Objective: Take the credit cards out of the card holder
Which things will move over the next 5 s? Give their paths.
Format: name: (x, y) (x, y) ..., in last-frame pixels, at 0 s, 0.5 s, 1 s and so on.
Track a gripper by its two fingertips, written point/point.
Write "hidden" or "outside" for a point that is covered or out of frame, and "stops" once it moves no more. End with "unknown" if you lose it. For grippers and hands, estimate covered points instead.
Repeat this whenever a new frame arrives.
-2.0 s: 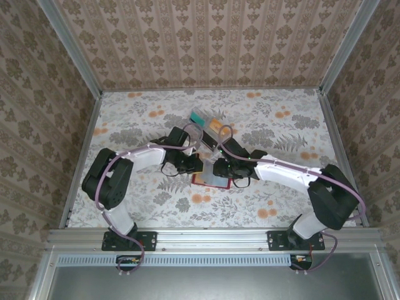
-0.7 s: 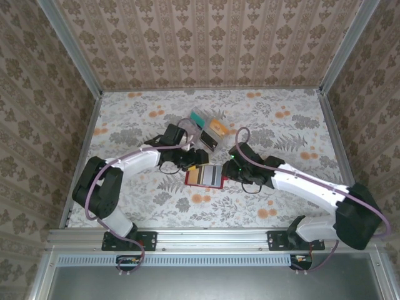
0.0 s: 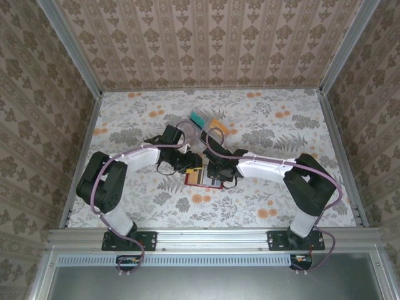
white card with black stripe: (207, 176) (206, 177) (205, 177) (205, 177) (205, 177) (205, 177) (203, 174) (191, 159) (186, 137) (185, 128) (187, 127)
robot's left gripper: (196, 170)/(202, 167) (201, 171)/(204, 170) (201, 173)/(205, 171) (202, 174)/(205, 172) (201, 172)/(204, 170) (203, 173)/(205, 171) (201, 171)/(201, 171) (183, 156)/(183, 156) (184, 136)/(184, 135) (180, 128)/(180, 128) (175, 129)/(178, 123)
robot's right gripper: (212, 173)/(217, 174) (214, 173)/(219, 174) (214, 173)/(218, 174) (214, 173)/(218, 175) (214, 173)/(218, 175) (214, 173)/(218, 175) (214, 173)/(218, 175) (204, 160)/(214, 164) (189, 139)/(196, 147) (189, 134)/(191, 138) (190, 131)/(190, 132)

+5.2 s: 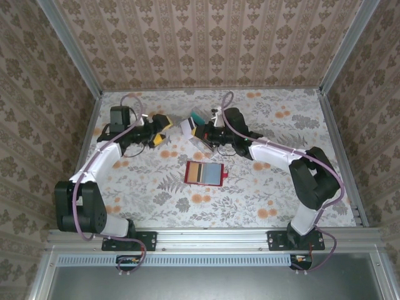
robot's left gripper: (165, 136)/(172, 124) (150, 152)/(162, 138) (150, 155)/(162, 141) (150, 156)/(162, 142) (151, 156)/(162, 142) (151, 158)/(163, 144) (155, 159)/(167, 146) (159, 160)/(172, 148) (168, 164)/(183, 154) (185, 167)/(191, 164) (189, 168)/(192, 166)
robot's right gripper: (192, 133)/(193, 133) (194, 132)/(194, 131) (192, 131)/(192, 130) (195, 133)/(195, 133) (193, 134)/(197, 131) (191, 142)/(203, 138) (194, 167)/(206, 168) (197, 172)/(206, 174) (201, 174)/(209, 175) (201, 168)/(207, 170) (202, 170)/(205, 171)

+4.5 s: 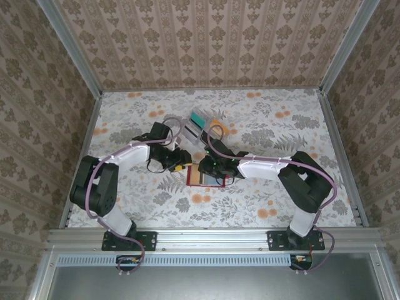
robot's left gripper: (184, 167)/(191, 164) (189, 168)/(192, 166) (190, 169)/(192, 169) (189, 171)/(191, 170) (189, 171)/(191, 170) (190, 171)/(191, 170) (189, 171)/(192, 169) (189, 168)/(191, 168) (194, 172)/(194, 172) stops
robot's right gripper: (201, 168)/(207, 170) (201, 170)/(205, 171) (203, 171)/(207, 172) (203, 173)/(206, 174) (201, 172)/(204, 174) (202, 173)/(203, 173) stops

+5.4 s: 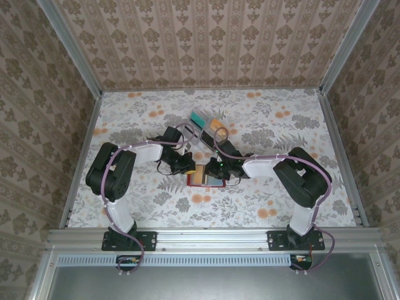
orange card with black stripe: (200, 175) (201, 174) (201, 174) (202, 173) (207, 170) (211, 165) (207, 155) (204, 145) (202, 135) (199, 131) (210, 124)
robot's left gripper: (195, 172)/(195, 172) (193, 172)/(196, 171) (193, 172)/(194, 172) (194, 172)/(194, 172) (192, 171)/(196, 169) (192, 164)/(201, 160) (193, 152)/(201, 144) (200, 141)/(201, 138) (199, 132)/(199, 132) (197, 128)/(197, 128) (173, 151)/(182, 138)
robot's right gripper: (205, 172)/(207, 173) (207, 171)/(207, 171) (206, 170)/(207, 171) (207, 171)/(207, 171) (215, 171)/(215, 171) (216, 163)/(217, 163) (215, 152)/(215, 152) (211, 137)/(211, 138) (209, 135)/(211, 140) (204, 136)/(205, 137) (215, 132)/(215, 132)

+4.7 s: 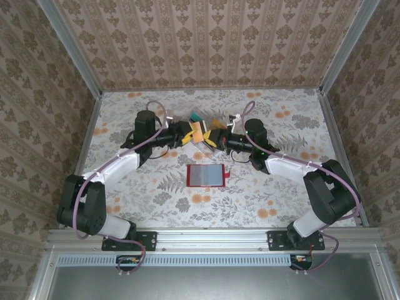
orange card with black stripe: (199, 131) (216, 121) (217, 122) (218, 124) (219, 127) stops
robot's left gripper: (193, 134)/(195, 129) (169, 155)/(179, 142) (165, 159)/(179, 146) (165, 160)/(179, 147) (165, 160)/(179, 147) (167, 162)/(181, 150) (184, 169)/(196, 163) (189, 173)/(196, 170) (191, 175)/(193, 174) (192, 175)/(193, 175) (177, 155)/(190, 150)
robot's right gripper: (204, 136)/(205, 136) (221, 127)/(221, 127) (224, 127)/(224, 127) (224, 128)/(224, 128) (221, 130)/(225, 127) (224, 128)/(236, 124) (219, 168)/(231, 169) (216, 173)/(224, 175) (216, 175)/(221, 175) (206, 173)/(208, 174) (210, 155)/(224, 157)

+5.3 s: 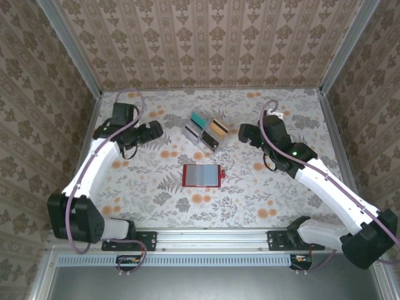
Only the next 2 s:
robot's left gripper: (138, 140)/(159, 132) (106, 147)/(128, 139) (112, 144)/(134, 141) (119, 145)/(140, 144) (121, 142)/(142, 142)
robot's right gripper: (244, 129)/(268, 133) (279, 136)/(302, 142) (276, 141)/(299, 143) (269, 140)/(291, 141) (271, 138)/(293, 139)

